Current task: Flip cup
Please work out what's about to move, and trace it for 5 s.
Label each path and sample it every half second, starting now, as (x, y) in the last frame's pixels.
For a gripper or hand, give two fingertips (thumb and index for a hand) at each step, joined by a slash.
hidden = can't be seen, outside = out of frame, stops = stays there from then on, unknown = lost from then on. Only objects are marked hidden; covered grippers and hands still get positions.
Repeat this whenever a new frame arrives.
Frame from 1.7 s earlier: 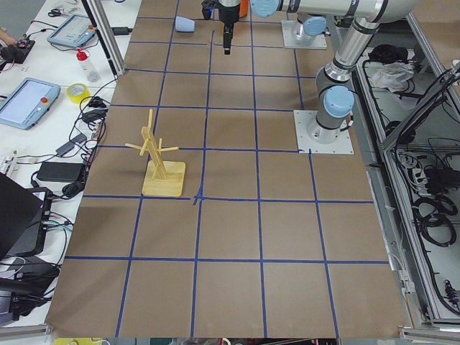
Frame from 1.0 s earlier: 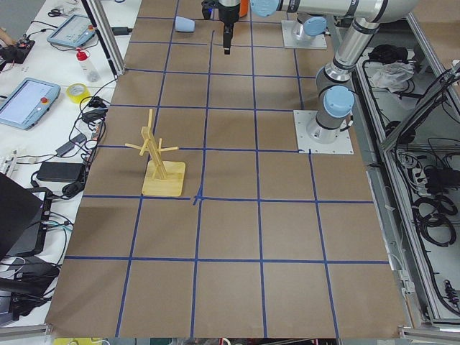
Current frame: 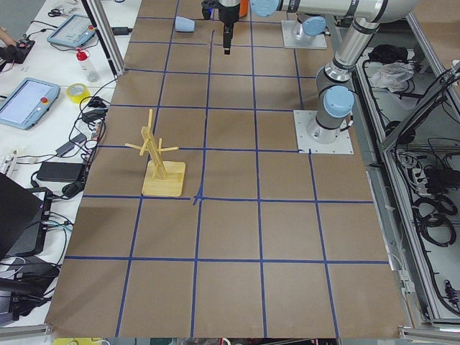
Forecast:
robot's right gripper: outside (205, 6)/outside (193, 18)/(197, 8) (191, 24)/(194, 14) (191, 27)/(194, 17) (191, 27)/(194, 17) (189, 25)/(192, 15) (188, 24)/(191, 14) (187, 25)/(190, 15) (183, 30)/(186, 21) (181, 31)/(184, 23)

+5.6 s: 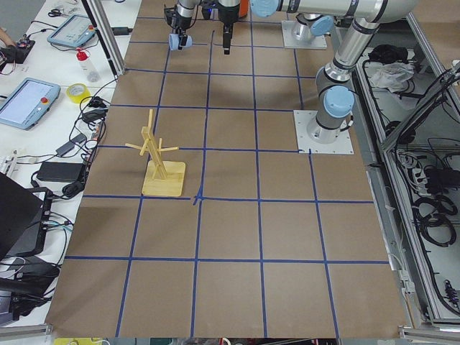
light blue cup: (180, 42) (183, 56) (187, 71) (191, 79) (194, 80) stops
human hand: (15, 45)/(18, 47) (15, 45)/(18, 47) (15, 45)/(18, 47) (15, 45)/(18, 47) (15, 45)/(18, 47) (15, 45)/(18, 47) (15, 45)/(18, 47) (15, 45)/(18, 47) (10, 39)/(13, 39) (4, 34)/(8, 31) (6, 36)/(10, 34)
robot's right gripper: (181, 49)/(178, 40) (190, 68)/(179, 59) (193, 80)/(180, 74) (197, 82)/(184, 78) (201, 83)/(187, 80) (203, 83)/(189, 80) (206, 73)/(189, 70) (200, 51)/(184, 46) (189, 21)/(182, 11) (190, 18)/(194, 9) (200, 12)/(204, 3)

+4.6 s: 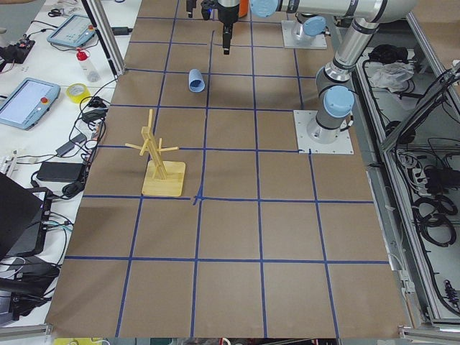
human hand: (3, 33)/(7, 29) (7, 37)/(10, 35) (11, 40)/(14, 41) (15, 44)/(17, 47) (15, 44)/(17, 47) (15, 44)/(17, 47) (17, 42)/(19, 45) (29, 27)/(36, 27) (42, 11)/(52, 9) (48, 6)/(60, 2) (49, 6)/(60, 3)
robot's left gripper: (226, 55)/(228, 41) (226, 55)/(228, 41) (226, 55)/(228, 41) (226, 55)/(228, 41) (226, 55)/(228, 41) (223, 56)/(225, 42) (206, 70)/(207, 54) (199, 81)/(200, 64) (200, 82)/(198, 65) (199, 83)/(198, 66) (198, 76)/(197, 64)
robot's right gripper: (192, 18)/(196, 9) (204, 9)/outside outside outside outside outside outside outside outside outside outside

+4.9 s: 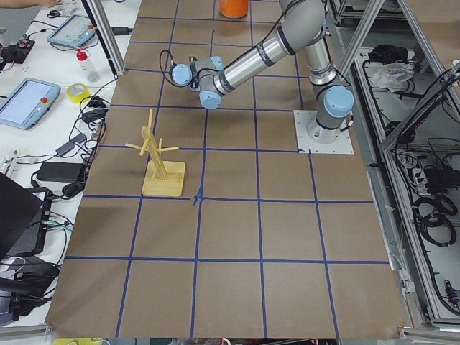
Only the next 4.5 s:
light blue cup: (195, 80) (188, 87) (181, 94) (174, 101) (174, 114) stops
robot's left gripper: (198, 80)/(197, 65) (197, 67)/(197, 66) (186, 69)/(186, 69) (177, 90)/(177, 90) (178, 105)/(178, 104) (181, 109)/(181, 108) (177, 107)/(181, 95) (186, 83)/(191, 69) (208, 60)/(211, 45) (214, 61)/(215, 46)

